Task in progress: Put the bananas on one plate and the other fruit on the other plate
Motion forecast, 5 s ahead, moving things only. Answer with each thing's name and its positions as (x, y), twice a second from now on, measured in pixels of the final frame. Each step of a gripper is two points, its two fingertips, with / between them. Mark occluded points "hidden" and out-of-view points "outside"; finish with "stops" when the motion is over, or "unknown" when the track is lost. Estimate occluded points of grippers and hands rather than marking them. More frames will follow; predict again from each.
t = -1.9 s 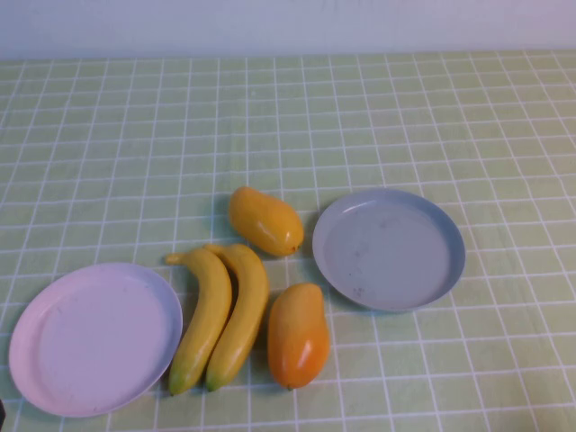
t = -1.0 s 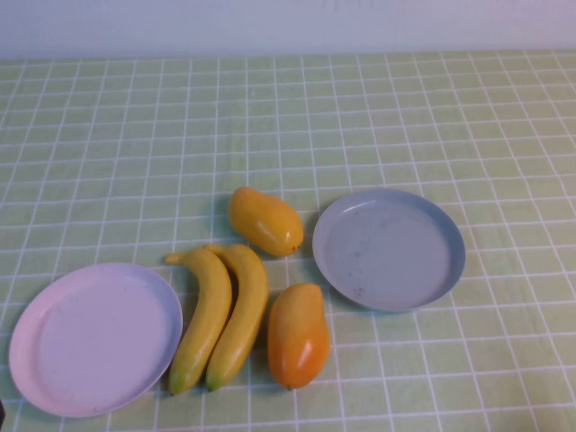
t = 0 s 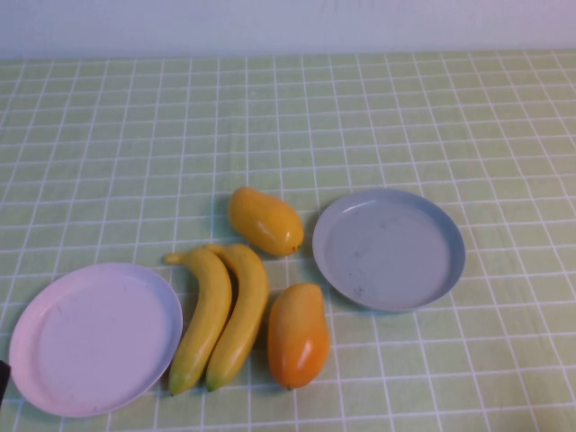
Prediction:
orange mango: (298, 335) (298, 335) (298, 335) (298, 335) (297, 336) (294, 341) (294, 334) (268, 275) (127, 323) (84, 321) (82, 316)
robot's left gripper: outside (72, 302)/(72, 302) (187, 270)/(187, 270) (294, 298)/(294, 298) (275, 301)/(326, 326) (277, 320)/(327, 345) (288, 315)/(329, 339) (270, 246)/(310, 277) (109, 294)/(158, 317) (66, 301)/(117, 314) (75, 303)/(124, 315)

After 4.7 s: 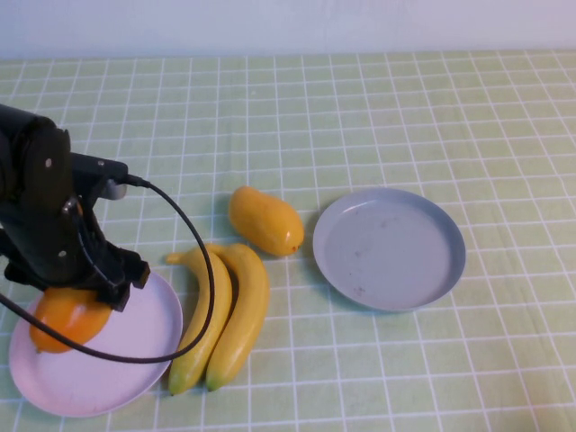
orange mango: (79, 313) (85, 319) (90, 324) (95, 329) (95, 329) (95, 329) (95, 329) (95, 329) (95, 329) (94, 330) (90, 327)
yellow mango: (265, 221) (265, 221) (265, 221) (265, 221) (265, 220) (265, 219) (251, 217) (216, 214) (181, 210) (133, 298) (118, 349)
robot's left gripper: (66, 291)/(117, 303) (81, 314)/(129, 327) (71, 312)/(130, 329) (110, 218)/(174, 222) (211, 186)/(269, 182) (239, 220)/(292, 211) (246, 222)/(290, 218) (236, 203)/(280, 211) (182, 135)/(233, 150) (97, 320)/(146, 349) (103, 332)/(143, 368)

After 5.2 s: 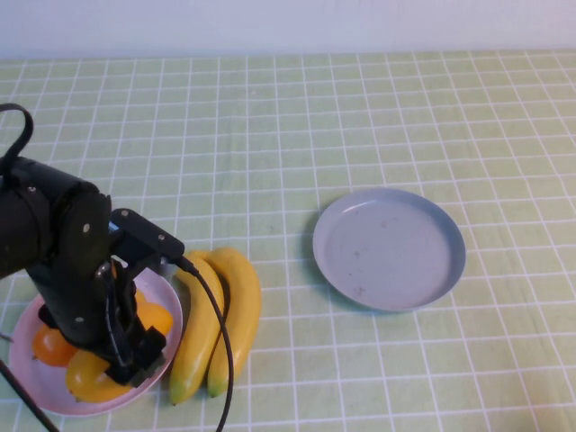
robot's left gripper: (96, 341)/(137, 374) (86, 349)/(136, 379) (103, 291)/(110, 294) (17, 261)/(18, 261) (5, 328)/(6, 328) outside outside outside stops

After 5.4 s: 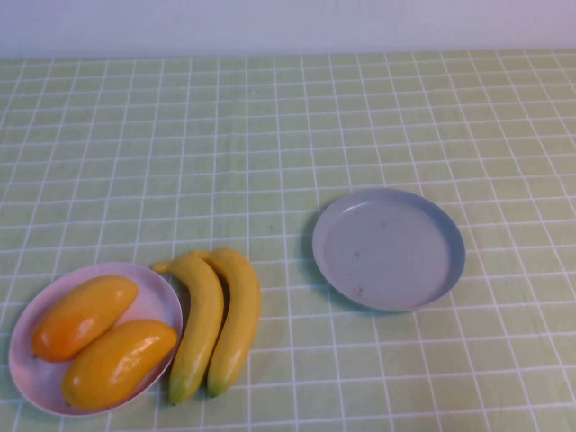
yellow mango: (118, 364) (118, 364) (118, 364) (118, 364) (115, 367) (113, 371) stops
yellow banana: (238, 315) (238, 315) (238, 315) (238, 315) (296, 277) (355, 239) (400, 235) (428, 250) stops
yellow banana: (200, 321) (200, 321) (200, 321) (200, 321) (195, 327) (191, 333) (189, 336) (189, 336) (189, 336) (189, 336) (194, 336)
robot's right gripper: outside (550, 306)/(550, 306) (323, 326)/(331, 323) (230, 294)/(269, 288) (232, 299)/(264, 292) (272, 247)/(299, 240) (421, 214)/(448, 211) (413, 237)/(439, 233) (366, 204)/(407, 201) (217, 292)/(256, 283) (174, 308)/(213, 297)

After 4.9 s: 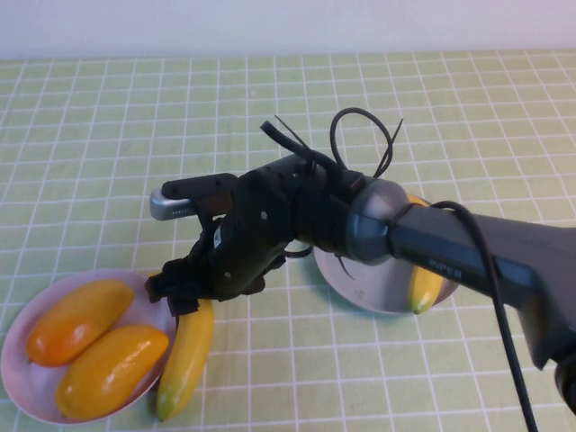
orange mango: (79, 322) (76, 325) (69, 336) stops
yellow mango: (112, 373) (107, 375) (97, 391) stops
yellow banana: (189, 336) (213, 337) (255, 284) (361, 242) (393, 248) (399, 258) (397, 255) stops
pink plate: (88, 346) (84, 352) (76, 364) stops
robot's right gripper: (176, 305)/(215, 294) (195, 317)/(225, 305) (238, 267)/(265, 259) (363, 212)/(391, 208) (384, 234)/(412, 229) (386, 234)/(424, 227) (414, 198)/(432, 194) (539, 278)/(539, 278) (536, 320)/(536, 320) outside outside

